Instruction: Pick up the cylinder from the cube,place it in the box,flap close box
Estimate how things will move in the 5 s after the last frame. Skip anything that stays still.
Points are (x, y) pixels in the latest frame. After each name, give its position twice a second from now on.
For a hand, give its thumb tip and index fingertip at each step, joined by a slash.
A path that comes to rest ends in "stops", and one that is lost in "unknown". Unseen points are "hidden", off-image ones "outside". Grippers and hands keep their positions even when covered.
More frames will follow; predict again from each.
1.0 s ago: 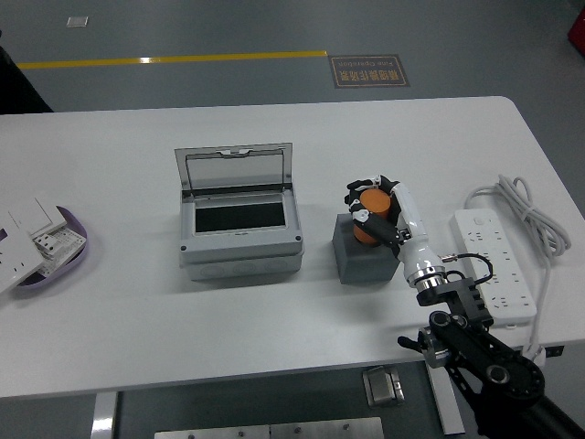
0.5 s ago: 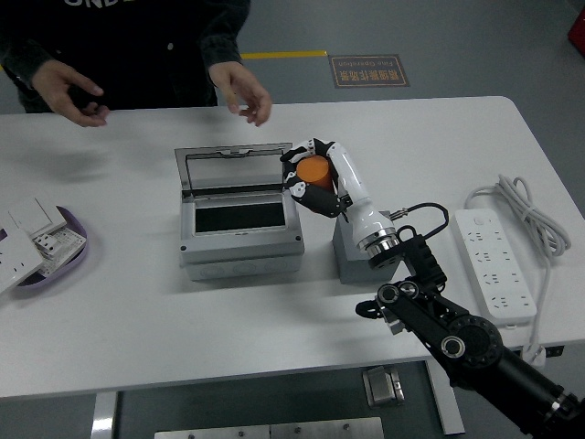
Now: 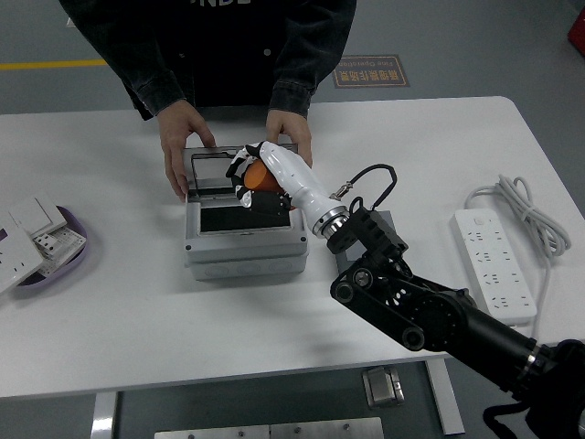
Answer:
orange cylinder: (265, 180) (263, 198) (260, 206) (242, 224) (230, 231) hidden hidden hidden hidden hidden hidden
gray box with transparent hinged lid: (245, 215) (251, 215) (251, 215) (251, 215) (251, 215) (251, 216) (252, 219) (253, 226) stops
white and black robot hand: (237, 186)/(228, 175) (238, 204)/(230, 201) (238, 219)/(223, 200) (235, 221)/(221, 192) (221, 204)/(205, 165) (218, 155)/(215, 112) (248, 177)/(238, 142) (254, 205)/(241, 169) (270, 197)/(263, 163) (357, 166)/(359, 127) (464, 185)/(473, 134)
human hand on the left: (213, 146)/(183, 197) (213, 147)/(191, 198) (215, 147)/(192, 198) (215, 147)/(192, 198) (215, 148)/(192, 199) (215, 150)/(192, 199) (215, 152)/(191, 200) (196, 147)/(171, 189) (107, 128)/(88, 155) (20, 117)/(9, 128) outside
human hand on the right: (271, 145)/(308, 167) (275, 145)/(309, 185) (275, 145)/(307, 189) (276, 145)/(307, 190) (278, 145)/(307, 190) (281, 147)/(309, 189) (282, 147)/(310, 187) (282, 145)/(307, 173) (282, 145)/(300, 166) outside outside

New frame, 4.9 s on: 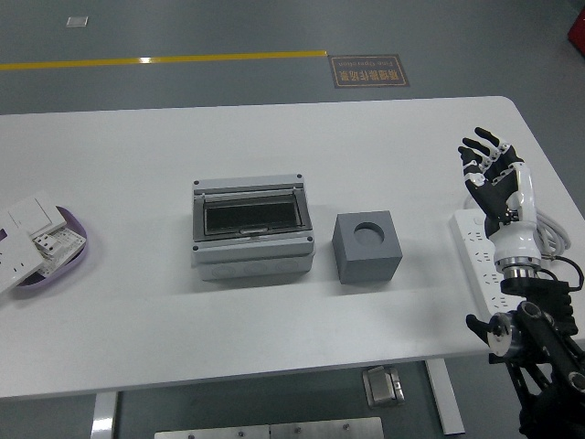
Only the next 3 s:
white and black robot hand: (467, 181)/(476, 130) (451, 199)/(458, 152) (457, 194)/(463, 145) (495, 179)/(507, 128) (502, 177)/(517, 126) stops

